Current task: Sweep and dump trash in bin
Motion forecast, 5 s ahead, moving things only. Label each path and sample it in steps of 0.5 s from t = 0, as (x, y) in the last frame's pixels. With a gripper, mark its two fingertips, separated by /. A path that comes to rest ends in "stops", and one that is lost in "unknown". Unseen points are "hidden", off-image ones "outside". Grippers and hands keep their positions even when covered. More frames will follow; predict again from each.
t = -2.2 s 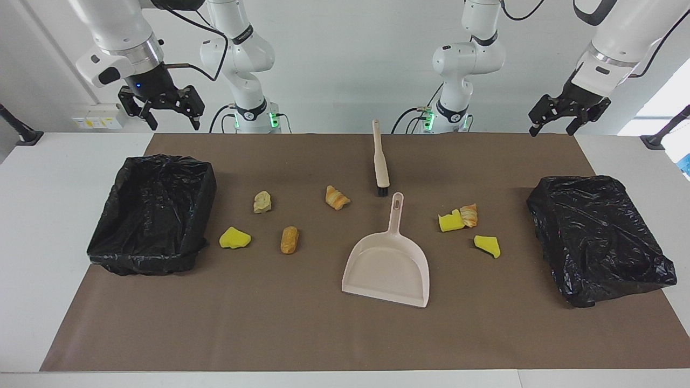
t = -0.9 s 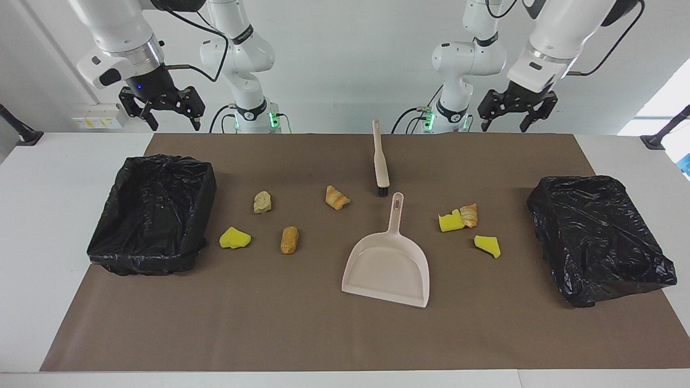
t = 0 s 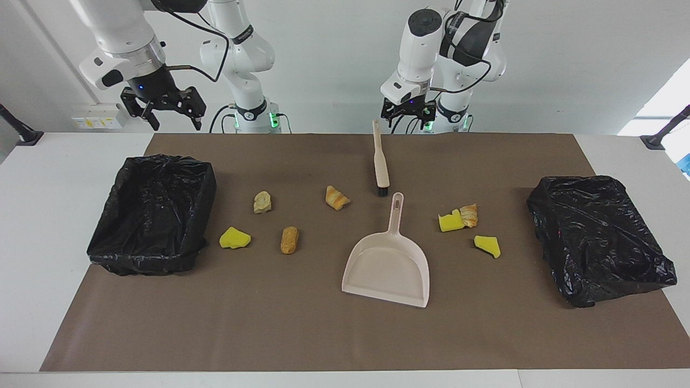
beige hand brush: (381, 161) (381, 161) (381, 161) (381, 161) (389, 162) (437, 172) (509, 194) (518, 223) (522, 225) stops
robot's left gripper: (390, 126)/(419, 128) (365, 131)/(391, 133) (363, 140)/(388, 141) (370, 140)/(385, 141) (385, 140)/(392, 140) (432, 139)/(440, 139) (496, 163)/(504, 163) (503, 195)/(511, 195) (509, 197)/(518, 197) stops
robot's right gripper: (158, 128)/(197, 128) (159, 128)/(197, 128) (159, 128)/(197, 128) (159, 127)/(198, 127) (162, 129)/(200, 129) (201, 155)/(236, 153) (271, 184)/(304, 185) (339, 202)/(370, 207) (376, 217)/(406, 222) (385, 216)/(411, 219) (388, 220)/(402, 222)

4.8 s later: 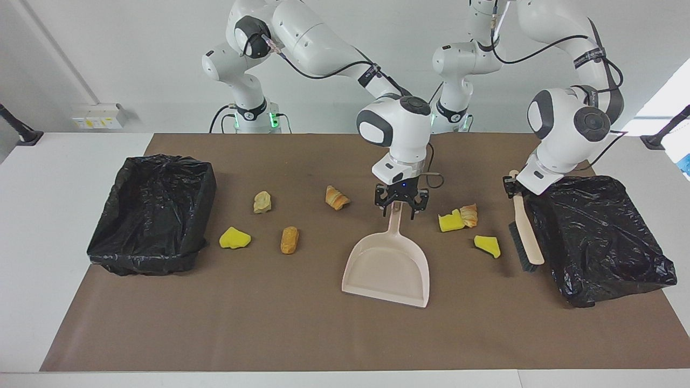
beige hand brush: (525, 224) (525, 224) (524, 225) (518, 223) (508, 218) (489, 213) (469, 208) (436, 203) (413, 197) (419, 192) (449, 192)
pale pink dustpan: (387, 263) (387, 263) (385, 262) (377, 250) (368, 243) (366, 234) (365, 226) (374, 221) (383, 220) (378, 220) (357, 214)
yellow sponge chunk: (451, 221) (451, 221) (451, 221) (451, 221) (450, 221) (446, 224) (438, 226) (408, 225) (384, 222) (371, 222) (350, 216)
yellow sponge chunk: (487, 246) (487, 246) (487, 246) (487, 246) (485, 245) (474, 243) (460, 240) (427, 238) (394, 237) (379, 238) (358, 232)
croissant piece: (469, 216) (469, 216) (469, 216) (469, 216) (468, 216) (462, 216) (452, 215) (420, 214) (397, 212) (388, 212) (367, 206)
robot's left gripper: (511, 196)/(519, 197) (511, 196)/(519, 197) (510, 198)/(519, 198) (504, 198)/(511, 198) (495, 191)/(502, 191) (481, 185)/(488, 185) (451, 180)/(458, 180) (407, 175)/(414, 175) (397, 170)/(404, 170) (404, 162)/(411, 161) (439, 160)/(447, 160)
robot's right gripper: (388, 219)/(403, 221) (389, 221)/(400, 222) (372, 216)/(382, 215) (341, 211)/(350, 206) (312, 221)/(316, 212) (314, 222)/(315, 213) (326, 221)/(326, 212) (338, 219)/(338, 211) (344, 220)/(345, 211) (337, 224)/(337, 215) (288, 215)/(289, 205)

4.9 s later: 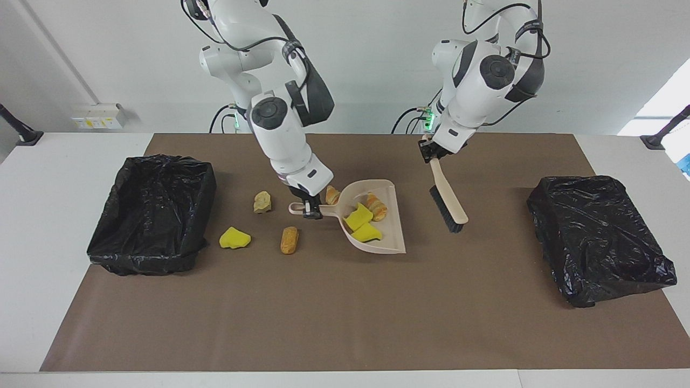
beige hand brush: (446, 192) (460, 191) (441, 186) (416, 178) (384, 178) (382, 177) (370, 174) stops
pale pink dustpan: (365, 214) (312, 210) (184, 208) (136, 199) (126, 198) (125, 198) (112, 175) (107, 167) (104, 165) (117, 167) (179, 190)
yellow sponge chunk: (358, 217) (306, 212) (178, 211) (128, 198) (120, 198) (120, 198) (124, 179) (126, 172) (153, 196) (153, 228) (152, 229)
yellow sponge chunk: (367, 233) (313, 231) (182, 227) (130, 216) (122, 218) (122, 218) (120, 199) (116, 190) (132, 193) (138, 200) (137, 200)
croissant piece: (375, 207) (324, 201) (199, 198) (153, 189) (145, 192) (144, 192) (185, 190) (189, 190) (189, 190) (189, 190) hidden
robot's left gripper: (435, 161)/(443, 160) (444, 159)/(452, 159) (430, 154)/(439, 154) (404, 148)/(412, 148) (372, 151)/(379, 151) (361, 148)/(368, 148) (359, 151)/(366, 151) (359, 152)/(366, 151) (353, 150)/(378, 148) (369, 155)/(396, 153) (425, 167)/(454, 164)
robot's right gripper: (301, 216)/(301, 206) (217, 219)/(219, 209) (127, 213)/(130, 203) (75, 194)/(79, 184) (63, 187)/(68, 177) (54, 159)/(59, 148) (48, 150)/(54, 140) (51, 139)/(57, 129) (46, 134)/(53, 123) (76, 138)/(84, 128) (136, 148)/(146, 141)

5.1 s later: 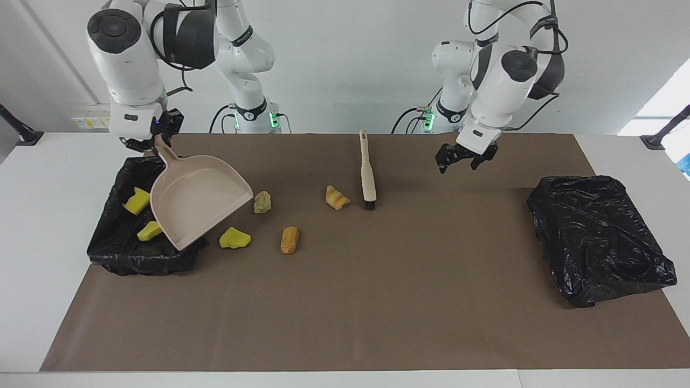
beige hand brush: (368, 174) (368, 174) (368, 174) hidden hidden (368, 174) (368, 174) (368, 174) (368, 174) (363, 172) (333, 163)
pale pink dustpan: (196, 196) (237, 223) (314, 247) (355, 271) (363, 274) stops
robot's left gripper: (444, 172)/(473, 168) (496, 168)/(526, 167) (520, 134)/(554, 135) (523, 136)/(557, 136) (525, 146)/(560, 146) (521, 167)/(556, 168) (504, 187)/(538, 186) (429, 218)/(464, 221) (378, 227)/(410, 230) (355, 226)/(385, 230) (354, 227)/(381, 230)
robot's right gripper: (156, 152)/(167, 146) (228, 176)/(240, 173) (309, 199)/(320, 198) (354, 225)/(365, 225) (352, 220)/(383, 221) (352, 171)/(383, 172) (351, 152)/(379, 153) (356, 152)/(379, 153) (359, 155)/(374, 156) (359, 153)/(366, 153) (331, 132)/(338, 134)

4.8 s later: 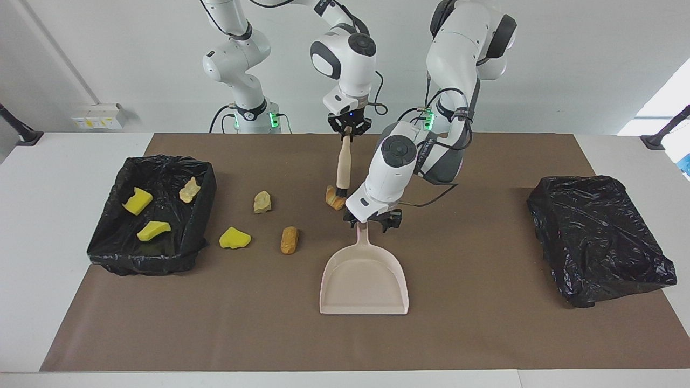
beige hand brush: (344, 162) (308, 165) (286, 170) (239, 199) (257, 202) (269, 196) (255, 213) (296, 213) (348, 200) (382, 188) (312, 187)
pale pink dustpan: (363, 274) (366, 274) (370, 274) (422, 232) (426, 205) (421, 194) (412, 190) stops
yellow sponge chunk: (235, 238) (235, 238) (235, 238) (235, 238) (262, 236) (278, 237) (276, 232) (311, 215) hidden (387, 194) (370, 191)
pale croissant chunk: (262, 202) (262, 202) (262, 202) (262, 202) (273, 197) (288, 189) stops
croissant piece: (336, 198) (336, 198) (336, 198) (336, 198) (336, 198) (336, 198) (336, 198) (336, 198) (343, 190) (348, 183) (348, 183)
small brown bread roll: (289, 239) (289, 239) (289, 239) (289, 239) (289, 239) (298, 242) (301, 242) (327, 232) hidden (385, 217) (384, 217)
robot's left gripper: (353, 226)/(382, 230) (363, 229)/(373, 230) (408, 218)/(419, 221) (458, 189)/(468, 195) (457, 166)/(465, 173) (456, 161)/(463, 167) (445, 160)/(451, 167) stops
robot's right gripper: (342, 138)/(349, 139) (303, 139)/(311, 141) (254, 162)/(262, 164) (228, 179)/(236, 180) (251, 177)/(259, 176) (272, 166)/(280, 164) (235, 187)/(244, 185) (276, 196)/(283, 193) (331, 178)/(338, 175) (369, 165)/(376, 161) (307, 157)/(315, 156)

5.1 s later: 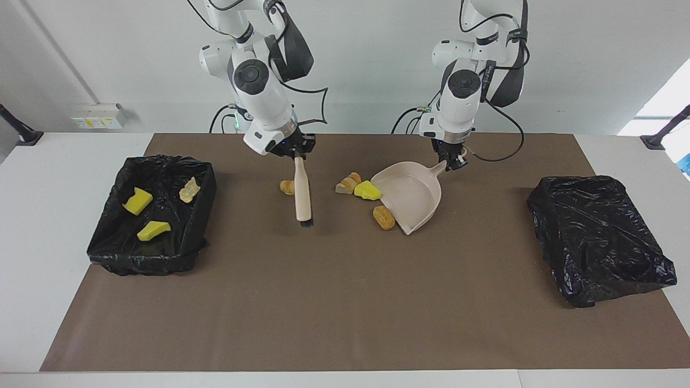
beige hand brush: (302, 188) (271, 171) (265, 167) (296, 166) (332, 170) (375, 177) (384, 178) (352, 193) (343, 208) (394, 188) (399, 171)
yellow sponge chunk: (368, 191) (368, 191) (368, 191) (368, 191) (375, 190) (401, 188) (421, 195) (426, 199) stops
pale croissant chunk: (291, 188) (291, 188) (291, 188) (305, 192) (329, 203) (354, 219) (358, 223) (358, 223) (360, 221) (384, 206) (375, 214)
croissant piece: (348, 183) (348, 183) (348, 183) (348, 183) (354, 185) (382, 188) (404, 189) stops
small brown bread roll: (384, 217) (384, 217) (384, 217) (384, 217) (384, 217) (391, 219) (399, 223) (401, 225) (401, 225) (407, 223) (415, 218)
robot's right gripper: (298, 158)/(306, 157) (268, 145)/(275, 144) (269, 142)/(276, 142) (301, 145)/(308, 146) (344, 147)/(350, 149) (373, 159)/(380, 159) (391, 151)/(399, 149) (339, 163)/(347, 162) (324, 185)/(331, 183) (375, 168)/(381, 164) (378, 151)/(385, 147)

